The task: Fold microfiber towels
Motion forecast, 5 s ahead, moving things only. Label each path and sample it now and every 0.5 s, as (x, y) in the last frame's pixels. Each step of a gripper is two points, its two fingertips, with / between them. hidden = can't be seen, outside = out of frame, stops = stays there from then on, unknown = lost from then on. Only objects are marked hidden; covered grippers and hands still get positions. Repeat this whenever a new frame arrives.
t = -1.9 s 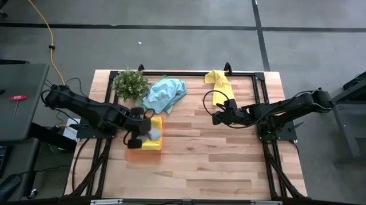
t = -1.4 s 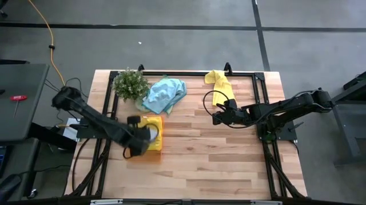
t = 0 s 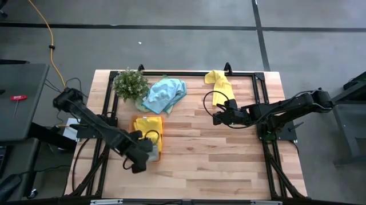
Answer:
robot's left gripper: (145, 151)/(146, 159) (155, 128)/(156, 137) (163, 109)/(162, 114) (163, 108)/(162, 113) (163, 107)/(162, 111) stops
robot's right gripper: (213, 115)/(220, 114) (213, 116)/(219, 114) (221, 101)/(227, 100) (227, 100)/(234, 98) (230, 105)/(236, 101) (227, 104)/(232, 102) (222, 107)/(224, 106) (223, 109)/(224, 108) (226, 107)/(231, 103) (227, 112)/(231, 107) (228, 107)/(228, 106)

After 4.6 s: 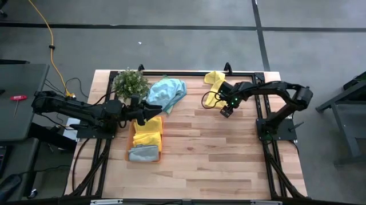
yellow microfiber towel: (216, 90) (216, 94) (215, 107) (204, 117) (207, 115) (210, 113) (210, 113) (210, 113) (211, 114) (206, 106) (202, 101)
robot's left gripper: (163, 107)/(163, 110) (162, 106)/(163, 109) (164, 109)/(164, 112) (179, 120)/(181, 126) (187, 123)/(191, 129) (186, 101)/(189, 109) (189, 104)/(191, 111) (190, 96)/(192, 103) (191, 104)/(192, 107) (184, 98)/(184, 98) (182, 91)/(182, 91)
robot's right gripper: (227, 112)/(231, 107) (227, 107)/(227, 107) (217, 112)/(217, 112) (207, 104)/(207, 104) (212, 108)/(212, 108) (212, 109)/(212, 109) (212, 110)/(212, 110) (212, 110)/(212, 110) (211, 109)/(211, 109) (223, 100)/(223, 100) (232, 92)/(232, 92)

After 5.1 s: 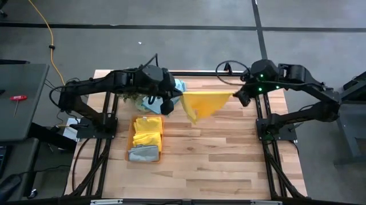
yellow microfiber towel: (204, 103) (244, 131) (237, 133) (234, 131) (232, 129) (231, 129) (228, 130) (211, 118) (210, 126) (213, 140) (215, 150)
robot's left gripper: (182, 94)/(182, 94) (168, 115)/(168, 115) (193, 131)/(193, 132) (200, 138)/(199, 145) (204, 141)/(204, 150) (208, 136)/(208, 145) (206, 140)/(206, 140) (197, 100)/(197, 100) (188, 114)/(188, 114) (177, 144)/(177, 144) (183, 135)/(183, 135)
robot's right gripper: (234, 96)/(234, 96) (248, 127)/(248, 127) (240, 123)/(240, 123) (237, 120)/(237, 120) (236, 120)/(236, 120) (236, 120)/(236, 120) (236, 120)/(236, 120) (238, 117)/(238, 117) (242, 126)/(242, 126) (252, 150)/(252, 150) (246, 134)/(246, 134)

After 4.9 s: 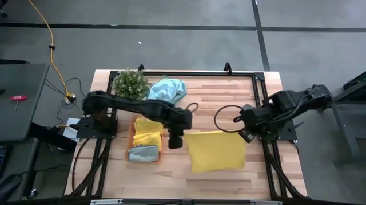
yellow microfiber towel: (216, 151) (215, 144) (214, 137) (213, 135) (213, 138) (213, 142) stops
robot's left gripper: (183, 135)/(183, 135) (193, 122)/(193, 122) (191, 112)/(191, 112) (190, 115)/(190, 115) (186, 125)/(186, 125) (186, 141)/(186, 141) (188, 150)/(188, 150) (187, 153)/(187, 153) (187, 153)/(186, 156) (195, 141)/(194, 147) (190, 138)/(190, 143)
robot's right gripper: (248, 133)/(248, 133) (244, 127)/(244, 127) (241, 118)/(241, 118) (237, 120)/(237, 120) (238, 132)/(238, 132) (241, 141)/(241, 141) (240, 140)/(240, 140) (240, 142)/(240, 142) (239, 146)/(243, 143) (239, 144)/(243, 139) (236, 138)/(240, 133)

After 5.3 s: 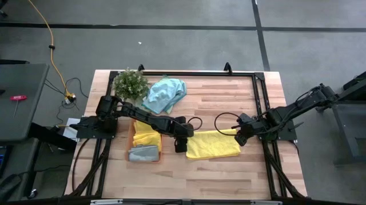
yellow microfiber towel: (213, 144) (208, 140) (205, 137) (205, 137) (205, 137) (205, 137) (205, 136) (206, 135) (205, 132) (205, 132) (205, 136)
robot's left gripper: (188, 135)/(188, 140) (185, 125)/(184, 129) (186, 116)/(186, 121) (183, 121)/(183, 126) (183, 124)/(183, 128) (183, 124)/(183, 129) (183, 124)/(183, 128) (183, 123)/(183, 126) (185, 118)/(185, 118) (182, 121)/(182, 121) (182, 125)/(182, 125)
robot's right gripper: (235, 137)/(239, 132) (233, 132)/(239, 129) (234, 132)/(239, 129) (234, 132)/(239, 129) (234, 134)/(238, 129) (228, 133)/(230, 127) (228, 132)/(229, 126) (228, 129)/(229, 128) (229, 127)/(229, 127) (228, 126)/(228, 126) (229, 133)/(229, 133)

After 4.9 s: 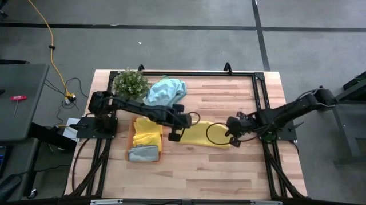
robot's left gripper: (182, 124)/(182, 124) (182, 130)/(182, 130) (179, 128)/(179, 128) (181, 115)/(181, 115) (182, 127)/(182, 127) (181, 128)/(181, 128) (180, 127)/(179, 129) (180, 126)/(178, 133) (186, 119)/(186, 126) (181, 121)/(182, 126) (173, 125)/(174, 129)
robot's right gripper: (228, 132)/(228, 132) (230, 138)/(230, 138) (232, 134)/(232, 134) (232, 123)/(232, 123) (233, 128)/(233, 128) (231, 134)/(231, 134) (230, 139)/(232, 134) (233, 139)/(236, 131) (232, 138)/(237, 136) (228, 137)/(233, 138) (225, 135)/(230, 137)

